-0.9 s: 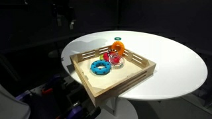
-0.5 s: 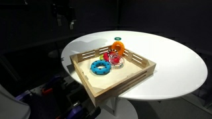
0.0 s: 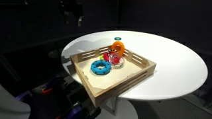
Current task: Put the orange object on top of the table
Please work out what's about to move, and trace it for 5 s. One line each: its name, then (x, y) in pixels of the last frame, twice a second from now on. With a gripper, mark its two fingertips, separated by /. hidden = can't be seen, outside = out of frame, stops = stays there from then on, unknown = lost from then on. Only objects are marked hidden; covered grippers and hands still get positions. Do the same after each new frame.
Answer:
orange ring: (118, 49) (118, 49) (118, 49) (118, 49) (118, 49) (118, 49) (118, 49) (119, 49) (120, 47) (126, 37) (123, 34)
black robot gripper: (67, 24)/(79, 26) (83, 24)/(96, 25) (94, 30)/(109, 29) (97, 33)/(112, 32) (103, 33)/(119, 27) (109, 40)/(125, 36) (113, 45)/(129, 42) (117, 49)/(129, 47) (123, 46)/(128, 46) (129, 37)/(133, 37) (126, 34)/(130, 33)

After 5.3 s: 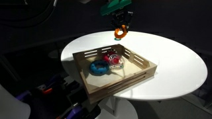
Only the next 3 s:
orange ring: (121, 32) (105, 32) (95, 39) (93, 47) (95, 48) stops
black robot gripper: (124, 32)/(127, 31) (108, 33)/(111, 33) (97, 38)/(101, 38) (93, 40)/(102, 39) (96, 34)/(112, 33) (95, 26)/(111, 26) (90, 19)/(104, 20)

